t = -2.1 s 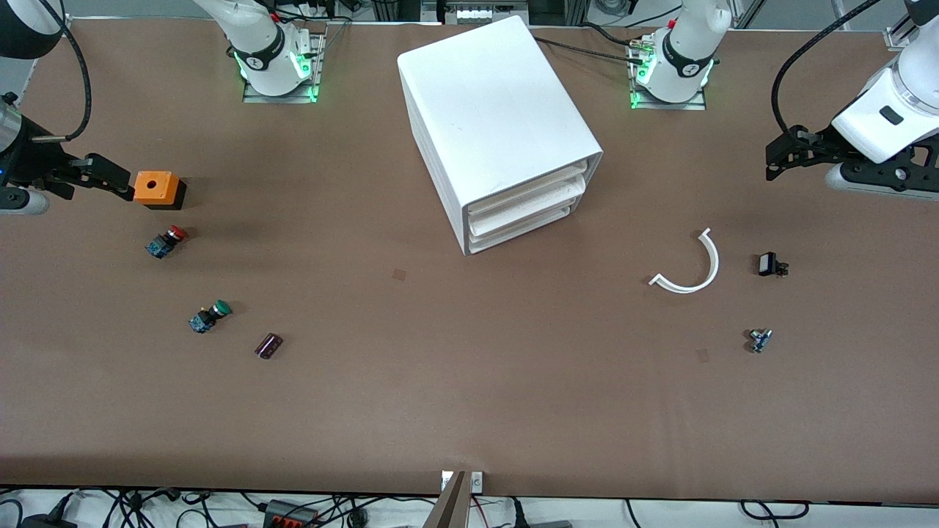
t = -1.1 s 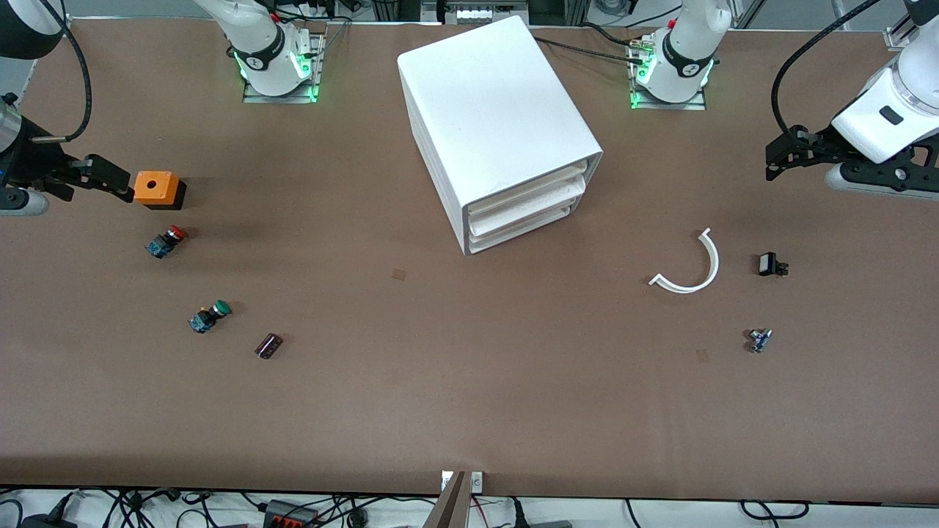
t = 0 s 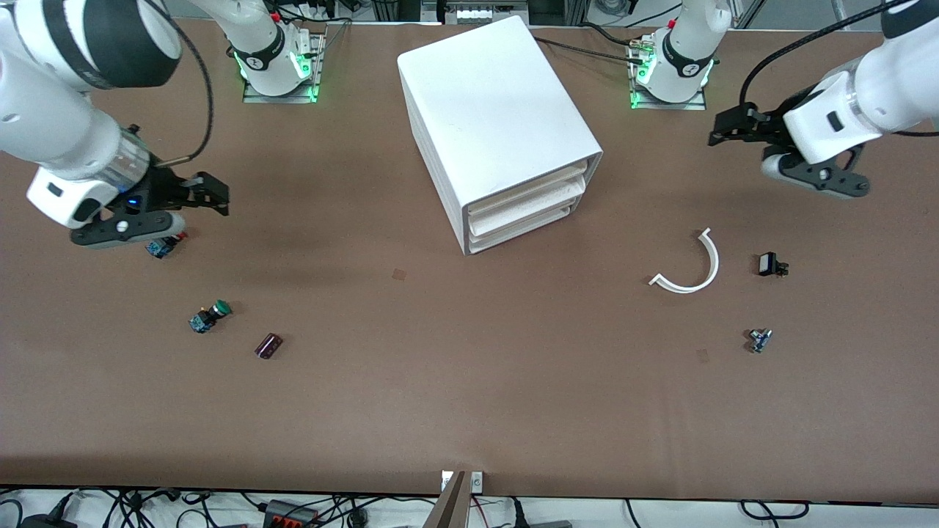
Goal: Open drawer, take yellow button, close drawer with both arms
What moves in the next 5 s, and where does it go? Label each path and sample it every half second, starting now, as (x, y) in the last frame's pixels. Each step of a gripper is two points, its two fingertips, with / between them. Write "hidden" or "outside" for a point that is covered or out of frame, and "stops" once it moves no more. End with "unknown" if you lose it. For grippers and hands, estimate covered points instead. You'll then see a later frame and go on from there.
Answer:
white drawer: (502, 142) (502, 142) (502, 142) (502, 142) (502, 142) (502, 142) (502, 142) (509, 155) (525, 183) (533, 198) (536, 202)
yellow push button: hidden hidden hidden hidden hidden hidden hidden hidden (535, 204) (543, 220) (546, 224)
robot's left gripper: (709, 141)/(758, 156) (623, 162)/(656, 179) (590, 196)/(609, 218) (561, 186)/(573, 209) (555, 178)/(558, 195) (552, 174)/(554, 185) (551, 172)/(552, 180) (551, 176)/(552, 180) (577, 225)/(578, 230) (584, 242)/(585, 248) (600, 244)/(607, 264)
robot's right gripper: (170, 221)/(223, 212) (233, 245)/(283, 230) (244, 254)/(294, 239) (244, 255)/(294, 239) (243, 255)/(293, 239) (248, 257)/(298, 241) (324, 259)/(372, 235) (404, 249)/(453, 224) (466, 235)/(515, 213) (489, 236)/(536, 213) (514, 229)/(558, 209)

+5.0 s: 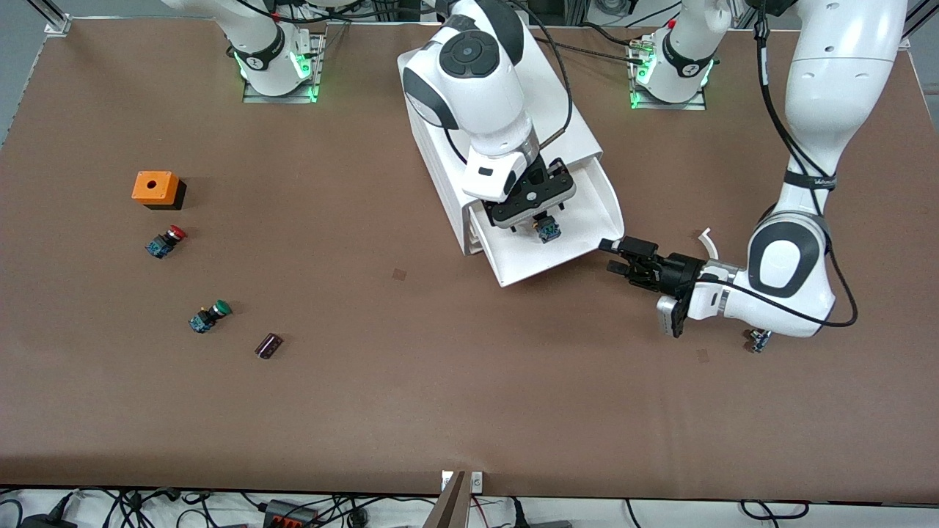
yellow push button: (546, 224) (546, 224) (546, 224) (546, 224) (546, 226) (548, 229) (497, 241) (409, 260) (320, 279) (295, 282) (307, 277)
robot's left gripper: (599, 244)/(606, 264) (637, 244)/(660, 266) (672, 244)/(711, 264) (690, 250)/(736, 270) (693, 257)/(742, 266) (693, 264)/(744, 263) (686, 268)/(734, 255) (652, 261)/(694, 242) (611, 269)/(655, 255) (570, 284)/(612, 272) (544, 260)/(585, 250)
robot's right gripper: (514, 229)/(558, 209) (524, 239)/(563, 221) (530, 242)/(562, 227) (533, 241)/(562, 227) (537, 239)/(559, 229) (540, 242)/(559, 233) (529, 253)/(550, 245) (392, 288)/(415, 285) (289, 299)/(309, 299) (287, 302)/(305, 302) (297, 288)/(314, 287)

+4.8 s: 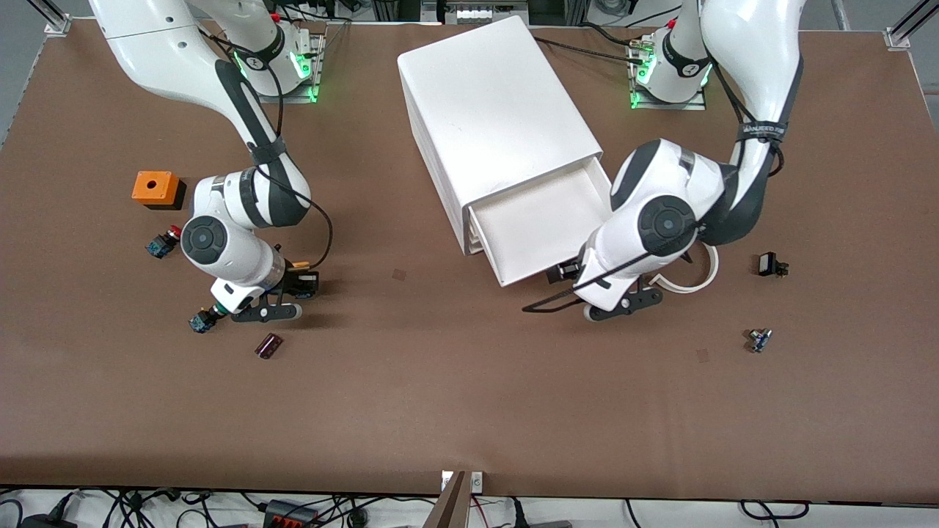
white drawer: (536, 202) (519, 172) (507, 151) (502, 143) stops
robot's left gripper: (556, 275)/(598, 263) (535, 237)/(577, 229) (524, 218)/(566, 211) (517, 209)/(559, 202) (523, 207)/(565, 200) (600, 241)/(646, 235) (686, 246)/(738, 251) (785, 200)/(846, 212) stops
robot's right gripper: (293, 292)/(310, 291) (301, 287)/(318, 285) (298, 293)/(322, 290) (272, 295)/(314, 291) (212, 284)/(260, 284) (142, 260)/(193, 265) (90, 246)/(143, 255) (41, 239)/(95, 246) (40, 222)/(96, 227) (56, 204)/(111, 209) (56, 190)/(112, 194)

